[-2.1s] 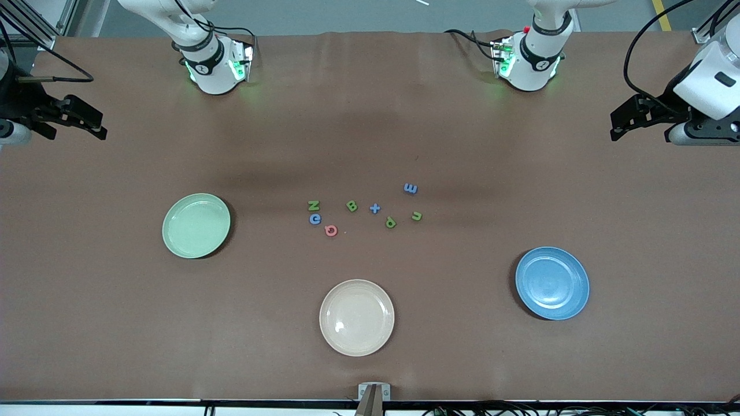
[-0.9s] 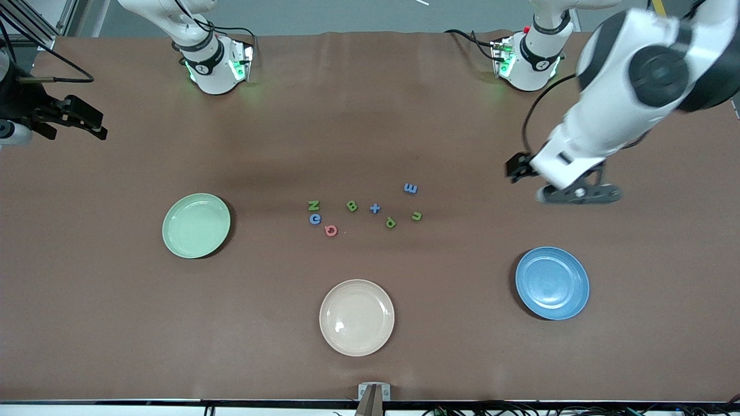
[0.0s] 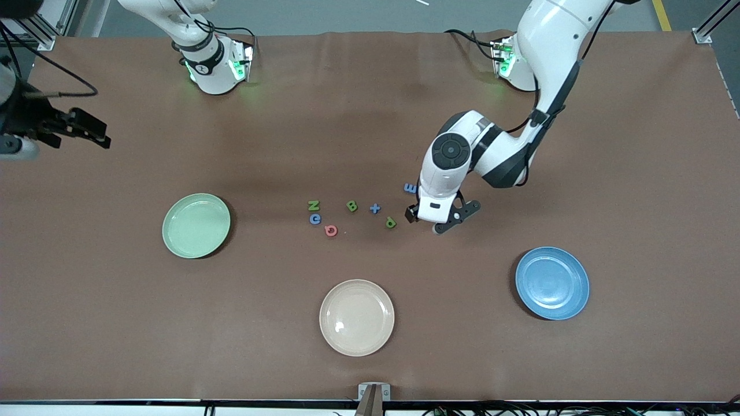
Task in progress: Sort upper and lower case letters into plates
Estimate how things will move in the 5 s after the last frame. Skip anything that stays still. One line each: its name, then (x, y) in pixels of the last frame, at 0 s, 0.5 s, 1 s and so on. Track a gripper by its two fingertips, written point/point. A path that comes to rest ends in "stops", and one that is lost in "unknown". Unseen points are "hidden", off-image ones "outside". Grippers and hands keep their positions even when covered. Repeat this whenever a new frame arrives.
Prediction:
green letter u: (416, 216) hidden hidden hidden hidden hidden hidden hidden hidden hidden (563, 272)
robot's left gripper: (416, 219)/(441, 203) (411, 225)/(427, 207) (409, 223)/(422, 207) (411, 221)/(420, 211) (415, 224)/(420, 218) (473, 254)/(479, 248) (544, 269)/(551, 264) (558, 275)/(568, 270) (532, 278)/(558, 262) (458, 257)/(482, 240) (400, 230)/(418, 213)
robot's right gripper: (63, 144)/(108, 145) (83, 186)/(122, 189) (153, 202)/(187, 211) (243, 221)/(272, 236) (287, 226)/(312, 243) (303, 229)/(325, 247) (316, 226)/(336, 244) (325, 224)/(342, 243) (329, 226)/(342, 240) (332, 230)/(340, 239) (317, 240)/(325, 249)

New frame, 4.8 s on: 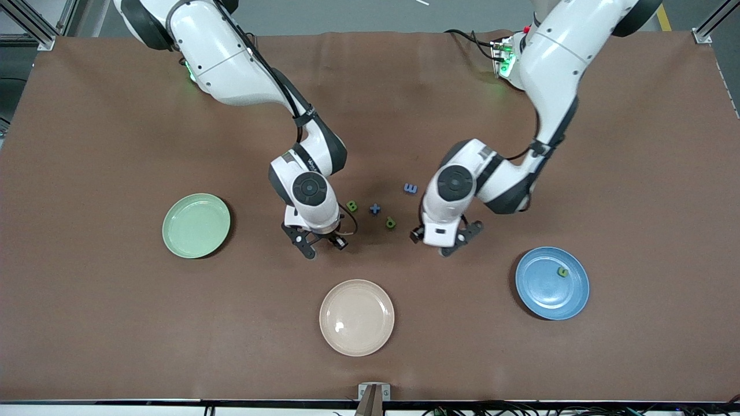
green letter p: (391, 222) hidden hidden hidden hidden hidden hidden hidden (547, 274) stops
robot's left gripper: (419, 238)/(440, 221) (389, 230)/(405, 214) (385, 227)/(397, 214) (399, 239)/(404, 233) (477, 271)/(483, 264) (530, 272)/(537, 267) (539, 272)/(551, 264) (488, 251)/(516, 236) (431, 219)/(455, 204) (406, 200)/(422, 182) (408, 199)/(420, 180)
robot's right gripper: (329, 234)/(337, 243) (280, 244)/(290, 253) (215, 224)/(227, 230) (201, 213)/(212, 219) (189, 212)/(200, 217) (195, 211)/(205, 216) (194, 211)/(208, 217) (192, 213)/(219, 225) (250, 210)/(277, 223) (291, 214)/(316, 227) (303, 216)/(326, 227)

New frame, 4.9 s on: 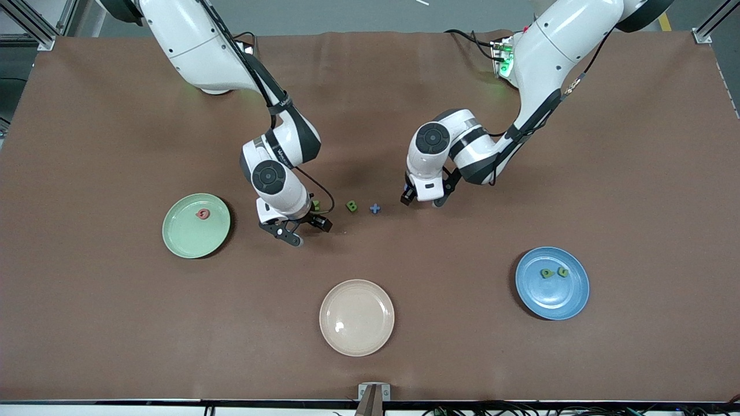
robot's left gripper: (408, 200)/(421, 180) (405, 197)/(415, 179) (405, 194)/(413, 180) (408, 196)/(412, 189) (435, 230)/(440, 223) (504, 262)/(511, 256) (533, 268)/(541, 263) (524, 273)/(544, 261) (460, 255)/(484, 238) (387, 215)/(409, 202) (371, 216)/(388, 204)
robot's right gripper: (301, 216)/(325, 227) (307, 218)/(324, 226) (313, 216)/(325, 222) (298, 223)/(308, 228) (219, 228)/(229, 232) (210, 216)/(220, 219) (209, 218)/(218, 221) (205, 216)/(223, 222) (200, 215)/(227, 225) (250, 201)/(275, 217) (282, 187)/(297, 212)

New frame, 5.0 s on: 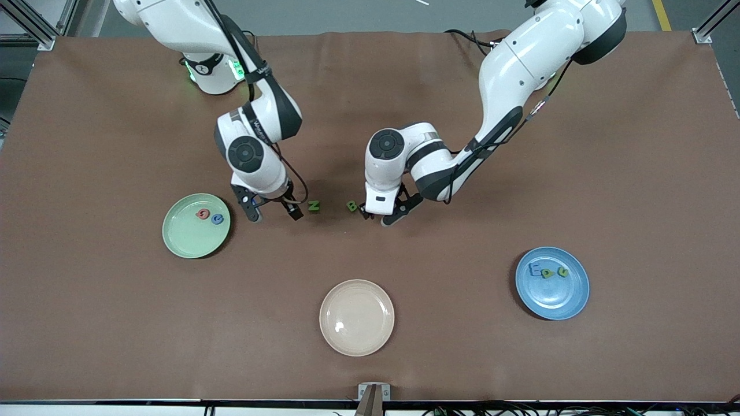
green letter N: (313, 206) (313, 206) (313, 206) hidden hidden hidden hidden hidden hidden hidden (183, 237)
robot's left gripper: (371, 216)/(388, 204) (369, 217)/(384, 206) (372, 215)/(382, 207) (377, 220)/(383, 215) (428, 252)/(434, 246) (508, 276)/(515, 270) (552, 282)/(559, 278) (558, 289)/(570, 283) (558, 296)/(587, 282) (591, 283)/(629, 273) (615, 250)/(662, 244)
robot's right gripper: (284, 187)/(298, 212) (301, 190)/(311, 216) (304, 190)/(314, 215) (307, 192)/(315, 213) (312, 199)/(316, 209) (300, 203)/(304, 212) (250, 209)/(256, 218) (199, 221)/(207, 228) (178, 224)/(186, 231) (175, 233)/(183, 239) (177, 234)/(185, 240)

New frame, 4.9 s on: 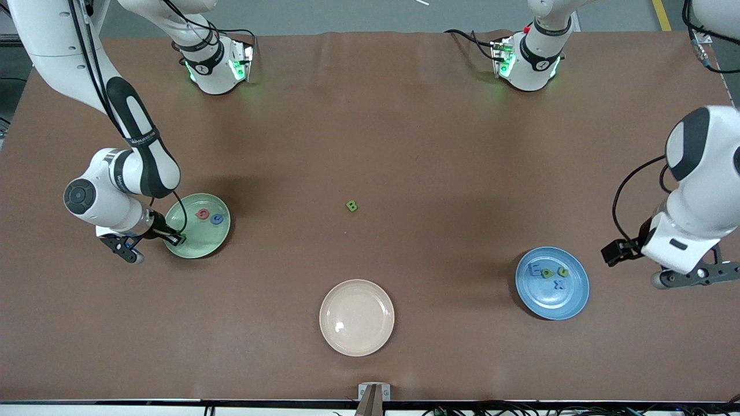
robot's left gripper: (612, 261)/(657, 255) (621, 207)/(672, 207) (631, 149)/(682, 151) (629, 132)/(679, 135) stops
robot's right gripper: (176, 234)/(183, 240) (177, 227)/(192, 238) (225, 221)/(245, 242) (289, 206)/(307, 229) (322, 193)/(343, 213) (332, 194)/(350, 211) (342, 196)/(358, 211) (347, 202)/(355, 209) (295, 220)/(304, 227) (202, 232)/(212, 237) (186, 237)/(196, 240)

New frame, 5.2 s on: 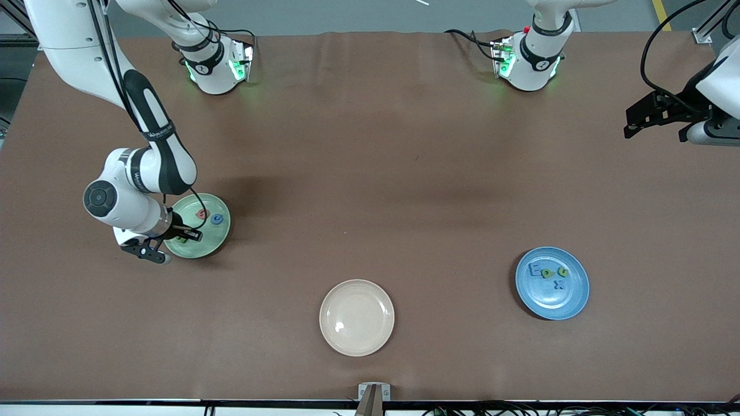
robot's right gripper: (190, 235)/(200, 238) (194, 232)/(207, 236) (171, 230)/(200, 235) (90, 212)/(127, 215) (71, 206)/(111, 208) (68, 208)/(108, 210) (56, 199)/(99, 200) (59, 181)/(101, 182) (49, 157)/(93, 158) (42, 140)/(86, 141) (35, 136)/(81, 136)

